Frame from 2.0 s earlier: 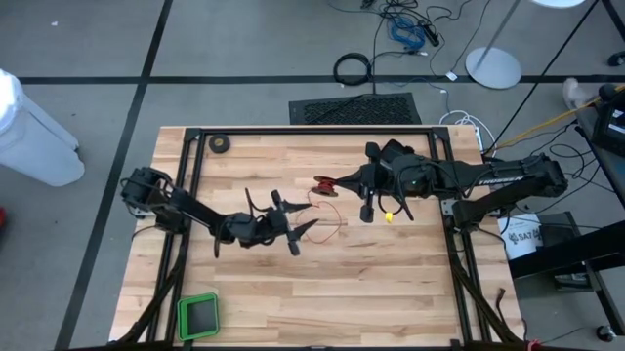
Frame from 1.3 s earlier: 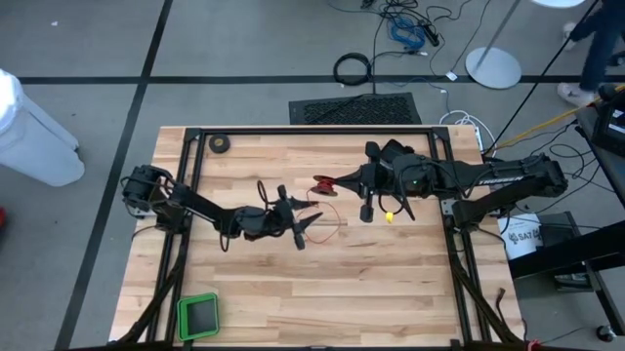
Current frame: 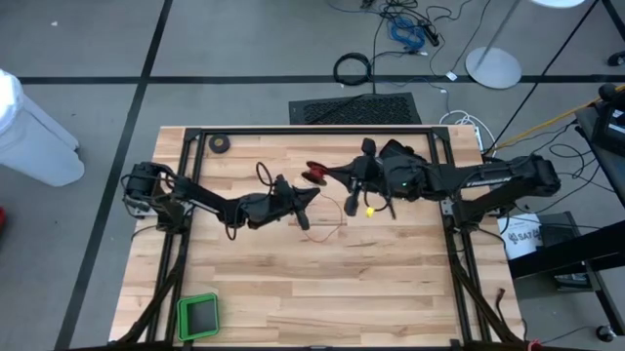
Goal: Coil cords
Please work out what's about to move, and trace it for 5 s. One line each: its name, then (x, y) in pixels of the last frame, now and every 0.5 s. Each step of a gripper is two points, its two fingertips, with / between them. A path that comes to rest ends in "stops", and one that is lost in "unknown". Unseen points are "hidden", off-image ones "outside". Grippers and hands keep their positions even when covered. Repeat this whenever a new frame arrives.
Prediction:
thin red wire: (321, 215) (321, 206) (323, 205) (325, 203) (327, 205) (330, 209) (331, 214) (326, 219) (318, 219) (318, 232) (317, 227)
robot's left gripper: (319, 190)/(319, 190) (333, 185)/(333, 185) (335, 198)/(335, 198) (333, 201)/(333, 201) (330, 186)/(330, 186) (339, 200)/(339, 200) (339, 208)/(339, 208) (333, 208)/(333, 208) (320, 202)/(320, 202) (321, 229)/(321, 229) (320, 242)/(320, 251)

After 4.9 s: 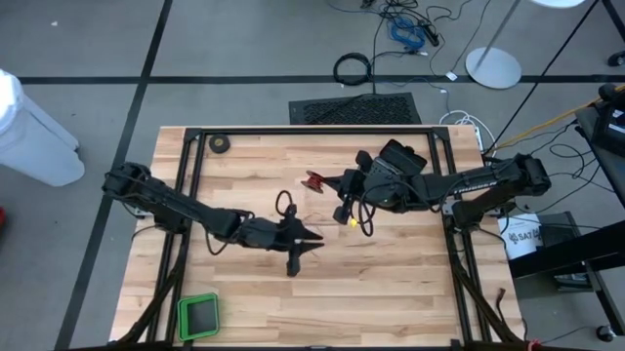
red wire spool: (313, 181) (313, 183) (313, 183) (313, 184) (313, 184) (311, 184) (310, 181) (314, 174) (316, 181) (318, 194) (319, 208)
robot's left gripper: (322, 238)/(323, 244) (304, 224)/(308, 235) (295, 195)/(303, 204) (298, 189)/(305, 197) (300, 189)/(304, 193) (302, 189)/(302, 189) (312, 187)/(312, 187) (323, 192)/(323, 193) (328, 200)/(328, 200) (315, 206)/(315, 207) (309, 213)/(309, 214)
robot's right gripper: (323, 180)/(323, 180) (323, 181)/(323, 181) (323, 181)/(323, 181) (323, 182)/(323, 182) (323, 182)/(323, 182) (321, 181)/(321, 181) (320, 178)/(320, 178) (324, 171)/(324, 171) (323, 176)/(323, 176) (322, 186)/(322, 186) (323, 203)/(323, 203)

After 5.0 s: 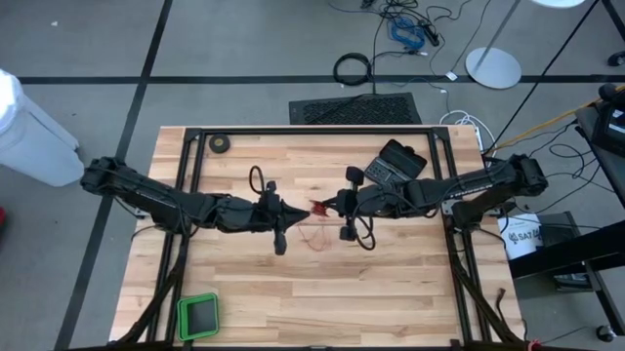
red wire spool: (319, 208) (320, 203) (323, 197) (325, 200) (325, 200) (325, 200) (325, 198) (324, 192) (326, 184) (333, 188) (332, 201)
thin red wire: (314, 232) (318, 228) (319, 225) (321, 226) (321, 226) (321, 227) (325, 225) (333, 220) (337, 215) (338, 217) (328, 221)
robot's left gripper: (309, 213)/(309, 214) (301, 223)/(301, 224) (304, 230)/(307, 242) (310, 217)/(317, 229) (313, 216)/(319, 224) (316, 223)/(316, 223) (325, 221)/(325, 221) (334, 205)/(334, 205) (347, 210)/(347, 210) (346, 215)/(346, 215) (321, 207)/(321, 207)
robot's right gripper: (323, 203)/(323, 203) (324, 198)/(324, 198) (330, 192)/(330, 192) (333, 194)/(333, 194) (332, 194)/(332, 194) (332, 194)/(332, 194) (331, 191)/(331, 191) (332, 188)/(332, 188) (334, 180)/(334, 180) (340, 183)/(340, 183) (337, 197)/(337, 197)

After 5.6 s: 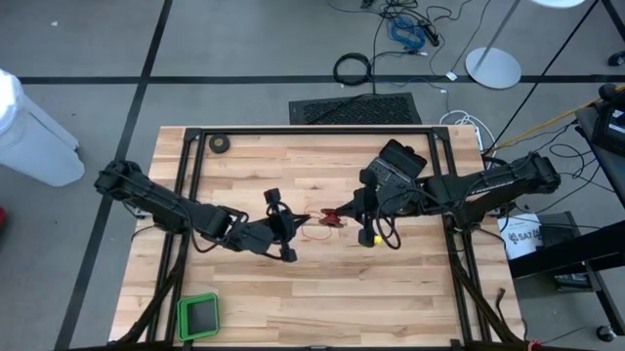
thin red wire: (315, 226) (311, 238) stops
robot's left gripper: (309, 215)/(309, 215) (310, 227)/(310, 230) (306, 235)/(307, 242) (307, 238)/(309, 246) (317, 240)/(321, 252) (317, 238)/(321, 251) (316, 239)/(320, 252) (317, 241)/(320, 250) stops

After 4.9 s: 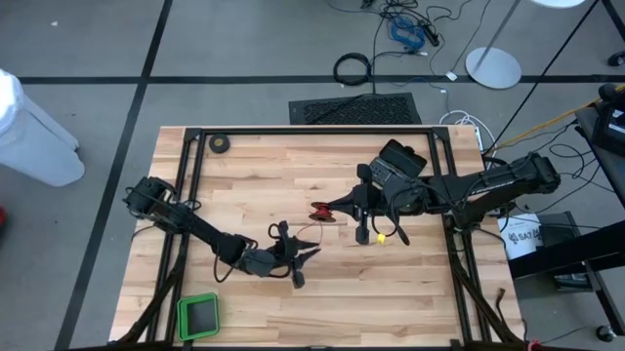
red wire spool: (322, 212) (322, 212) (320, 202) (320, 193) (324, 192) (324, 199) (327, 211) (326, 219) stops
thin red wire: (310, 238) (310, 238) (320, 228) (330, 224) (334, 231) (325, 228) (307, 226) (297, 238) (297, 244) (305, 251) (313, 252)
robot's left gripper: (319, 245)/(320, 250) (319, 246)/(319, 247) (324, 230)/(325, 230) (338, 225)/(338, 225) (342, 237)/(342, 237) (334, 225)/(334, 225) (303, 215)/(303, 215) (297, 231)/(297, 231) (298, 247)/(298, 249) (297, 257)/(297, 259) (292, 242)/(293, 254)
robot's right gripper: (328, 205)/(328, 205) (328, 205)/(328, 205) (327, 198)/(327, 198) (325, 189)/(325, 189) (332, 186)/(332, 186) (330, 193)/(330, 193) (333, 205)/(333, 205) (333, 211)/(333, 211) stops

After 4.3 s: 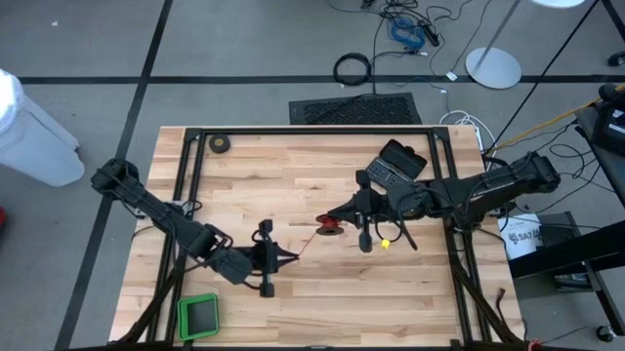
red wire spool: (329, 224) (329, 222) (329, 221) (329, 221) (330, 221) (331, 219) (319, 214) (309, 212) stops
thin red wire: (302, 251) (310, 252) (314, 253) (313, 253) (315, 252) (316, 249) (309, 242) (302, 237) (299, 237) stops
robot's left gripper: (297, 258)/(297, 260) (294, 251)/(294, 255) (297, 229)/(300, 242) (316, 223)/(318, 237) (324, 220)/(325, 233) (324, 223)/(325, 224) (310, 221)/(310, 222) (300, 221)/(300, 221) (297, 218)/(297, 218) stops
robot's right gripper: (328, 212)/(328, 212) (328, 210)/(328, 210) (328, 211)/(328, 211) (328, 211)/(328, 211) (328, 211)/(328, 211) (328, 211)/(328, 211) (338, 224)/(337, 217) (332, 212)/(333, 205) (323, 209)/(325, 202) (315, 212)/(316, 205) (314, 206)/(314, 206)

